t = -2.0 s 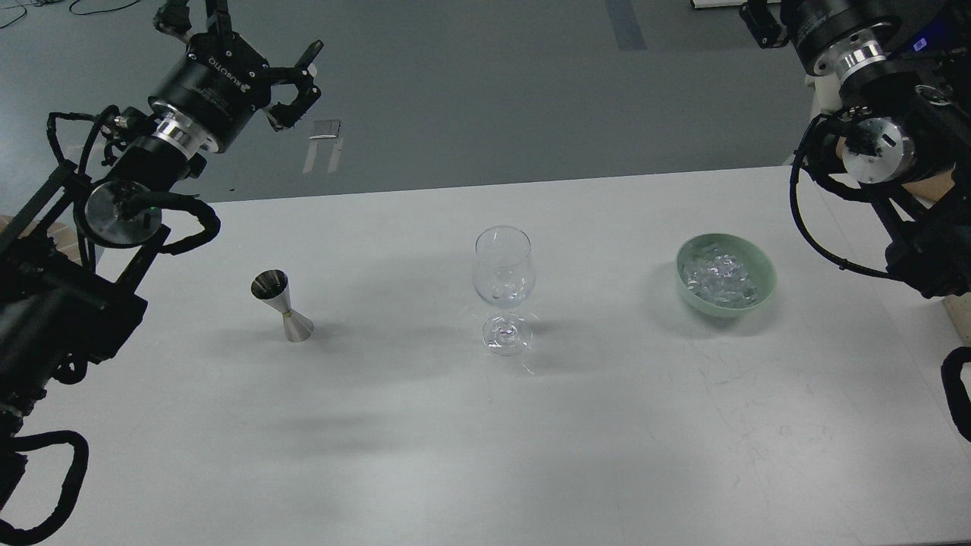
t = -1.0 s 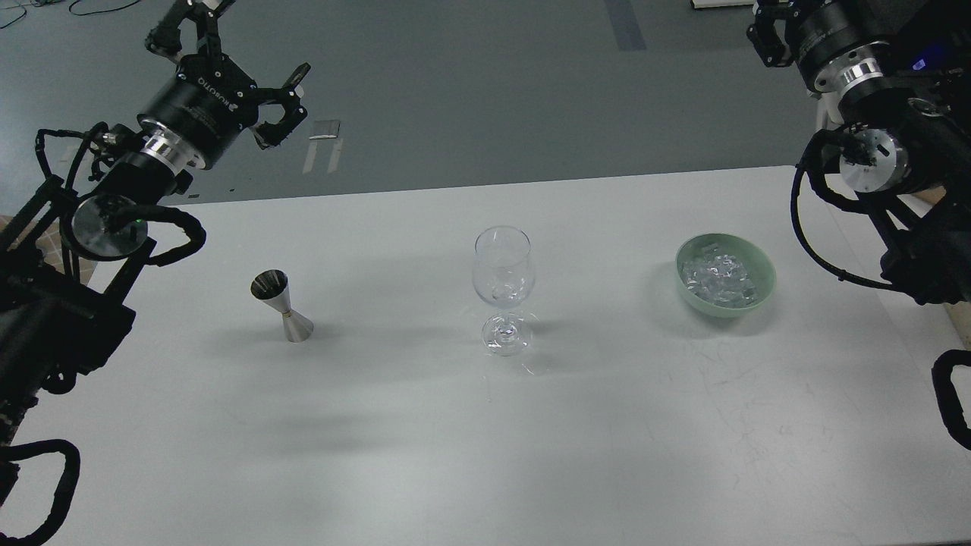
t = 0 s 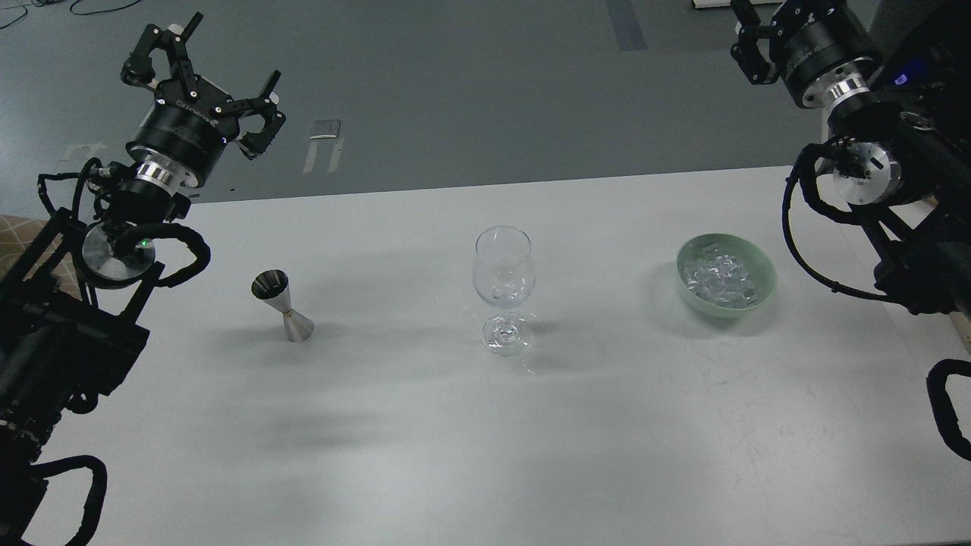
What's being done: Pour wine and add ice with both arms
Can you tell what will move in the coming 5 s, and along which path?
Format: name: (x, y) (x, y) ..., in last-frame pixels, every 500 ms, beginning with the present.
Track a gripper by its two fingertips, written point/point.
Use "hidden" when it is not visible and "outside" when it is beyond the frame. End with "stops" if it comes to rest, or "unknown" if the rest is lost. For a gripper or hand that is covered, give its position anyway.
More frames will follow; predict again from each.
robot's left gripper: (196, 17)/(270, 69) (201, 23)/(278, 72) (200, 42)/(277, 86) (211, 66)/(286, 109) (141, 152)/(226, 178) (123, 277)/(207, 292) (150, 322)/(229, 330) (200, 314)/(271, 325) (230, 313)/(295, 324) (251, 301)/(314, 311) (252, 289)/(311, 298)
robot's right gripper: outside/(740, 0) outside/(738, 8) outside/(739, 13) outside/(743, 13) outside/(743, 20) outside/(741, 29) outside/(739, 39) outside/(734, 45) outside/(733, 52) stops

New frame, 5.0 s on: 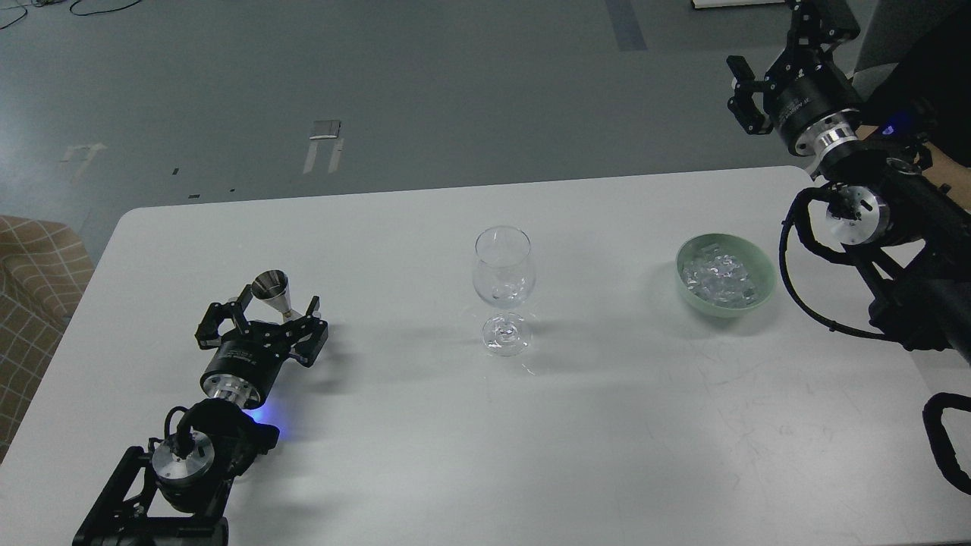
steel jigger: (284, 306) (284, 306) (284, 306) (283, 305) (290, 295) (287, 287) (285, 259) (308, 217) (340, 216) (367, 231) (381, 234)
robot's left gripper: (252, 288)/(310, 297) (266, 287)/(302, 292) (275, 289)/(304, 294) (279, 287)/(304, 291) (289, 281)/(301, 283) (292, 271)/(292, 271) (291, 239)/(291, 239) (317, 196)/(317, 196) (347, 191)/(347, 191) (392, 213)/(392, 213) (405, 217)/(405, 217)

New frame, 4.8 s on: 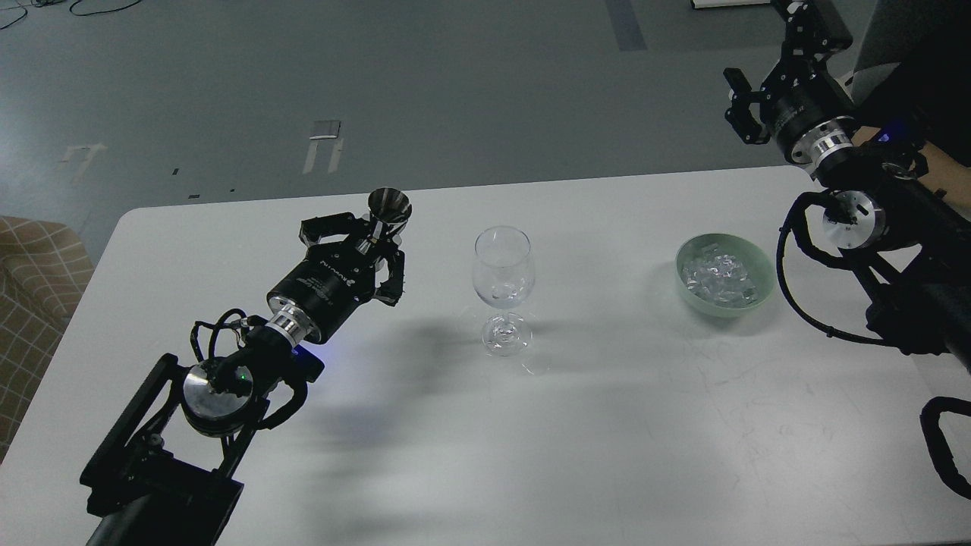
steel jigger: (375, 234) (391, 234) (409, 233) (430, 231) (439, 231) (440, 231) (442, 230) (447, 233) (448, 237) (444, 227) (438, 217)
robot's left gripper: (395, 213)/(395, 213) (412, 215)/(412, 215) (432, 214)/(432, 214) (452, 209)/(452, 209) (460, 207)/(460, 207) (457, 210)/(457, 210) (458, 209)/(458, 209) (458, 210)/(458, 210) (464, 217)/(464, 217) (457, 208)/(457, 208) (452, 195)/(452, 195)

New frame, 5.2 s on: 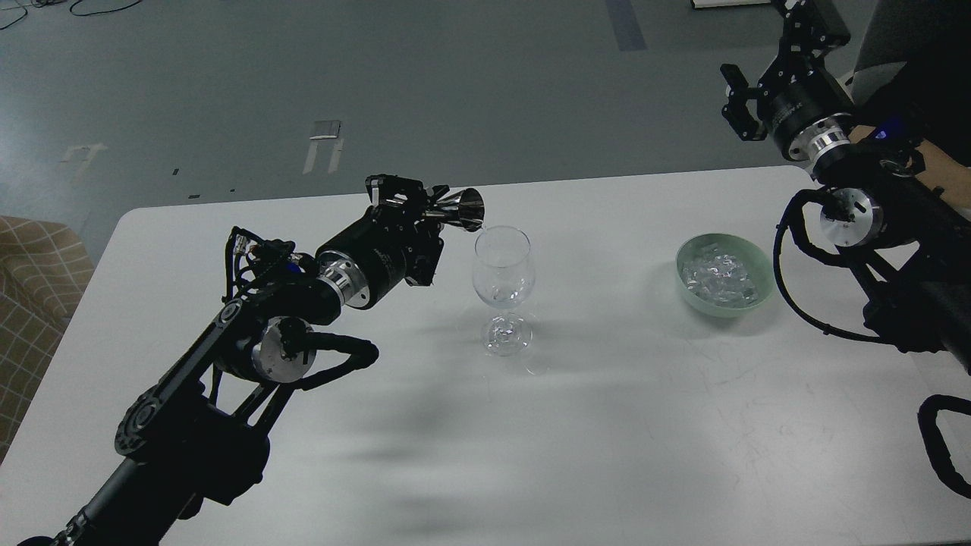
steel jigger: (434, 212) (431, 203) (438, 200) (443, 196) (445, 197) (449, 190) (457, 187) (452, 165) (302, 137) (246, 205) (252, 245)
robot's left gripper: (445, 194)/(445, 194) (444, 184)/(444, 184) (449, 181)/(449, 181) (455, 176)/(455, 176) (451, 174)/(451, 174) (459, 166)/(459, 166) (476, 166)/(476, 166) (471, 140)/(471, 140) (316, 116)/(316, 116) (257, 193)/(257, 193) (259, 242)/(270, 244)
robot's right gripper: (774, 0)/(728, 67) outside/(728, 66) outside/(729, 65) outside/(729, 65) outside/(728, 66) outside/(729, 66) outside/(730, 66) (777, 2)/(731, 68) (777, 5)/(732, 71) (774, 11)/(729, 76) (770, 20)/(726, 84)

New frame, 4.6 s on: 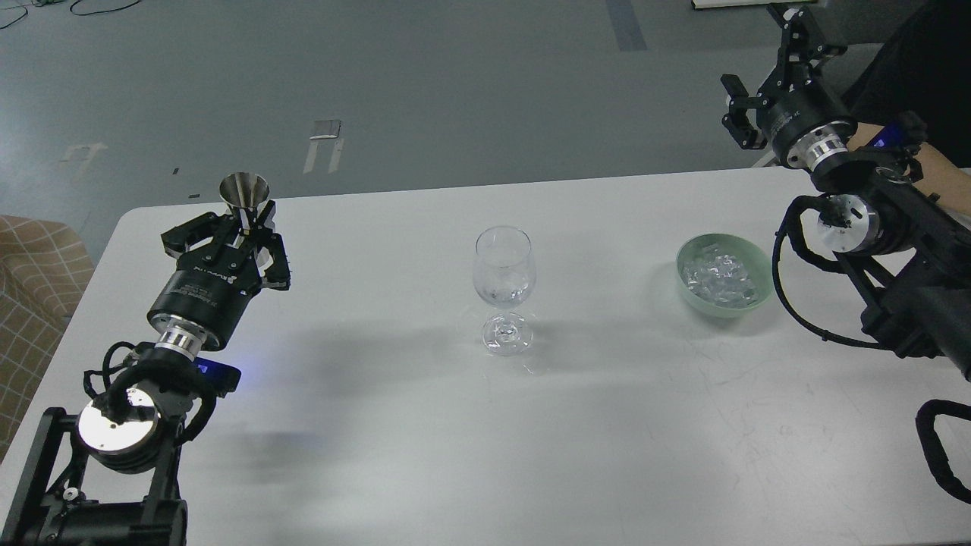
steel jigger: (250, 217) (253, 253) (256, 283) (261, 295) (266, 302) stops
robot's left gripper: (260, 207)/(261, 207) (258, 248)/(269, 249) (244, 259)/(272, 261) (243, 260)/(274, 262) (247, 269)/(279, 272) (248, 265)/(283, 268) (243, 267)/(287, 271) (233, 271)/(297, 278) (217, 296)/(283, 305) (179, 326)/(249, 338) (36, 240)/(117, 282)
robot's right gripper: (773, 12)/(728, 77) (770, 20)/(727, 84) (770, 22)/(727, 86) (770, 26)/(727, 90) stops

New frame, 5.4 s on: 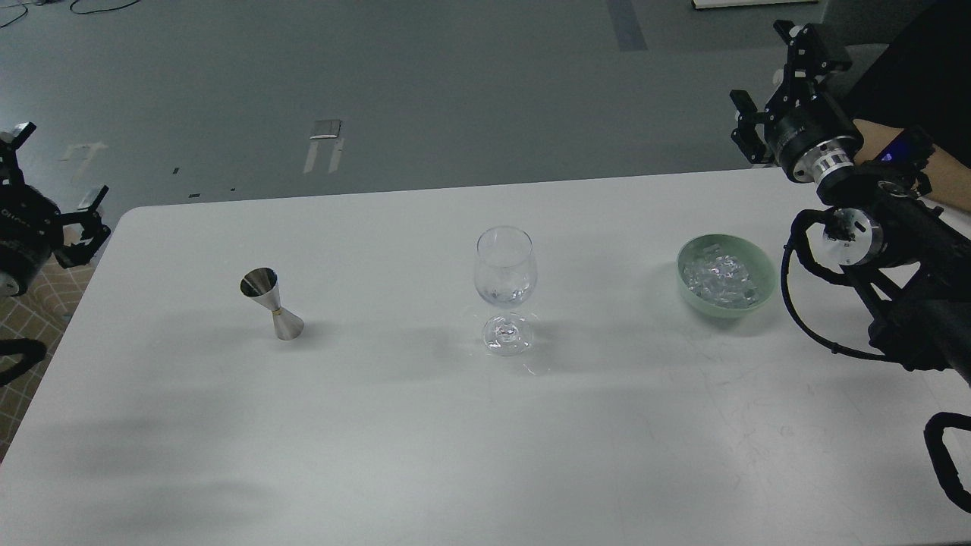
clear ice cube: (712, 270) (712, 270) (712, 270) (712, 270) (712, 270) (712, 270) (712, 270) (712, 270) (700, 245) (684, 209) (648, 182)
robot's left gripper: (27, 125)/(95, 181) (161, 71)/(209, 132) (206, 78)/(252, 137) (221, 85)/(264, 143) (222, 89)/(265, 147) (233, 93)/(274, 151) stops
robot's right gripper: (779, 29)/(737, 93) (778, 66)/(762, 125) (805, 130)/(842, 152) (775, 221)/(829, 208) (743, 258)/(792, 251) (705, 258)/(735, 253) (701, 268)/(728, 264) (706, 267)/(725, 264) (716, 267)/(716, 267) (705, 221)/(705, 221) (623, 176)/(623, 176)

